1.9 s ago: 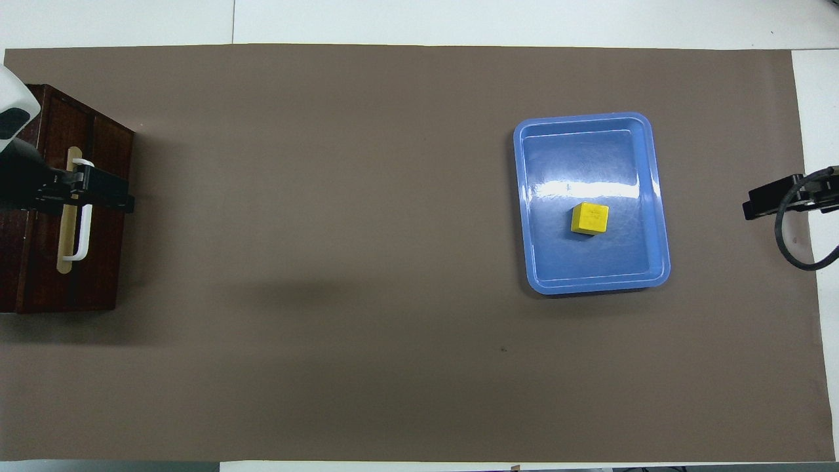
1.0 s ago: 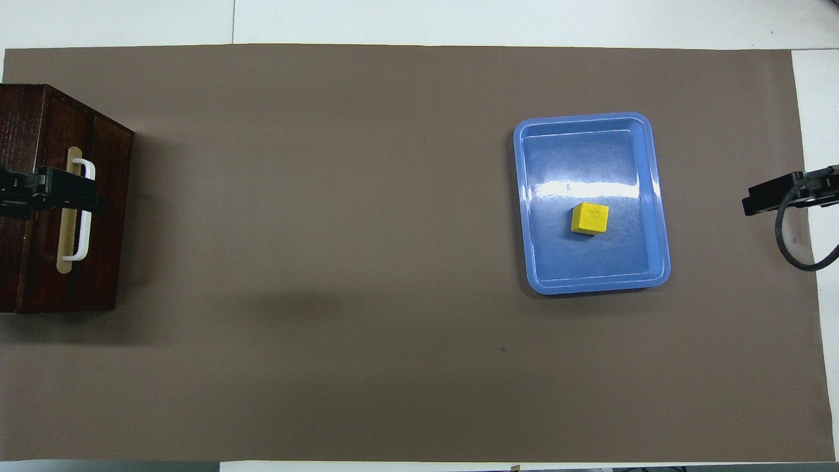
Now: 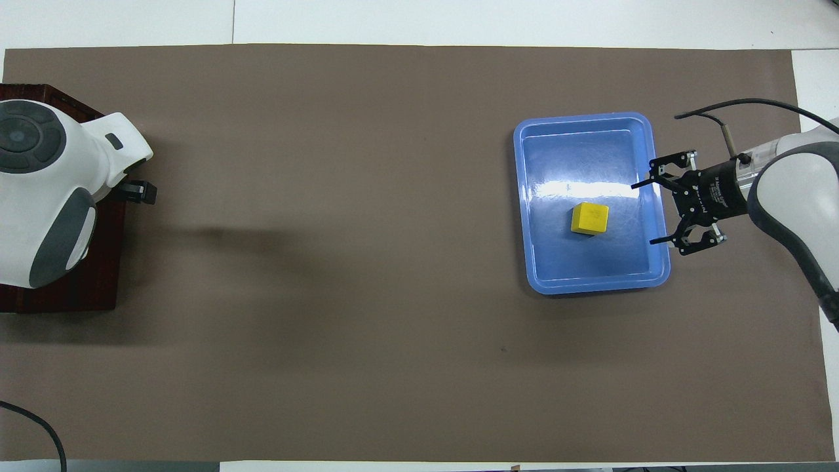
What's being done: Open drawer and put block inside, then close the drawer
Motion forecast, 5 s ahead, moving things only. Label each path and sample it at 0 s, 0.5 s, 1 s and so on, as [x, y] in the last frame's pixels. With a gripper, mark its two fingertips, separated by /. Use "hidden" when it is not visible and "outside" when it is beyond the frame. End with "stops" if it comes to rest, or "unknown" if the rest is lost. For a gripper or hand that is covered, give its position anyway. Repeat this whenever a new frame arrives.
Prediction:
yellow block: [590, 219] [590, 219] [590, 219] [590, 219] [590, 219] [590, 219] [590, 217] [590, 212] [566, 185] [459, 171] [425, 181]
wooden drawer with white handle: [24, 203] [24, 203] [26, 203] [75, 202] [100, 202] stops
robot's left gripper: [134, 195]/[70, 186] [135, 200]/[73, 190] [144, 201]/[85, 192] [227, 197]/[171, 193] [232, 196]/[176, 194] [231, 180]/[168, 196] [256, 170]/[216, 220] [278, 189]/[258, 250] [303, 172]/[306, 228] [333, 156]/[342, 212] [397, 167]/[410, 222]
robot's right gripper: [650, 238]/[633, 188] [617, 237]/[609, 191] [605, 234]/[601, 189] [601, 238]/[596, 194] [591, 239]/[586, 195] [595, 239]/[590, 194] [592, 235]/[589, 199] [589, 229]/[586, 203] [565, 193]/[560, 164] [458, 189]/[454, 156] [427, 199]/[426, 167]

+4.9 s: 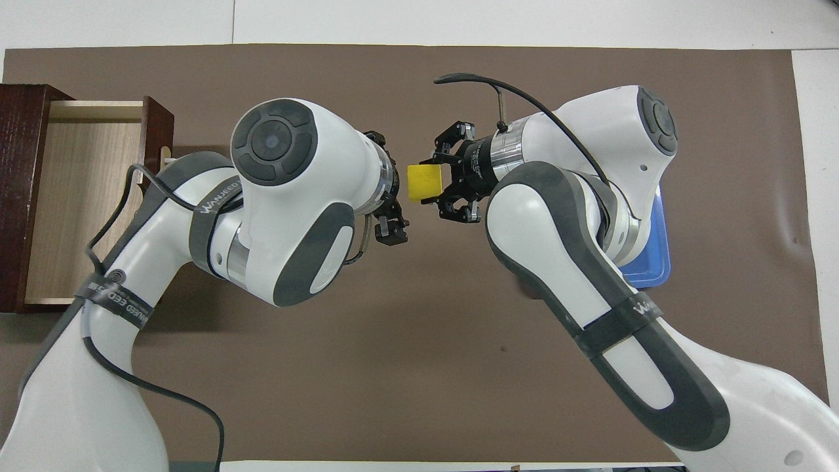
yellow block: [425, 181] [427, 182] [427, 182] [429, 182] [430, 183] [334, 170] [161, 163] [88, 182] [108, 210] [111, 220] [108, 221]
robot's left gripper: [394, 167]/[407, 222] [399, 160]/[414, 213] [406, 164]/[419, 210] [408, 169]/[416, 201] [408, 170]/[417, 202] [337, 161]/[342, 194] [111, 137]/[111, 174] [72, 164]/[70, 198] [96, 195]/[90, 233] [137, 153]/[123, 211] [155, 173]/[143, 225]
robot's right gripper: [427, 199]/[425, 167] [427, 200]/[426, 168] [427, 200]/[426, 168] [428, 200]/[427, 168] [430, 205]/[429, 162] [435, 208]/[435, 153] [454, 201]/[454, 146] [558, 190]/[550, 132] [667, 213]/[633, 159] [758, 216]/[698, 186] outside/[781, 214]

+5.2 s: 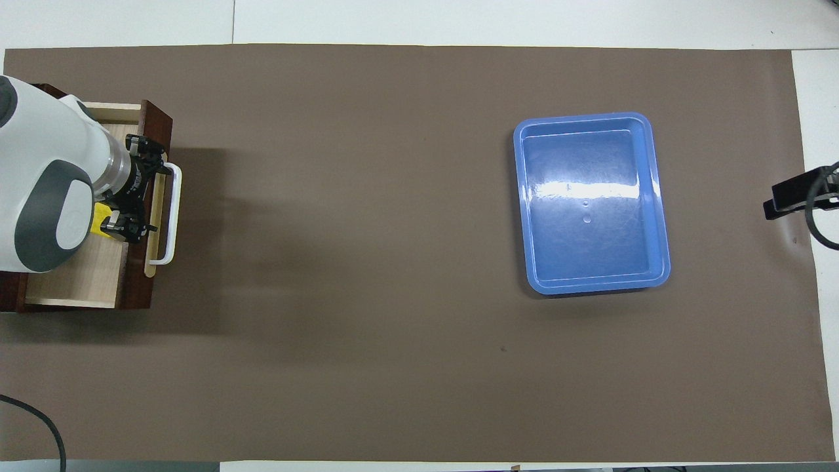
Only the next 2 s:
wooden drawer with white handle: [93, 205] [24, 203] stops
robot's left gripper: [121, 169]/[110, 222] [64, 179]/[51, 231] [98, 164]/[74, 217] [107, 202]/[41, 234] [126, 229]/[57, 237]
robot's right gripper: outside/[796, 221] outside/[768, 225] [831, 212]/[760, 218] [828, 202]/[758, 207] [826, 201]/[756, 207]

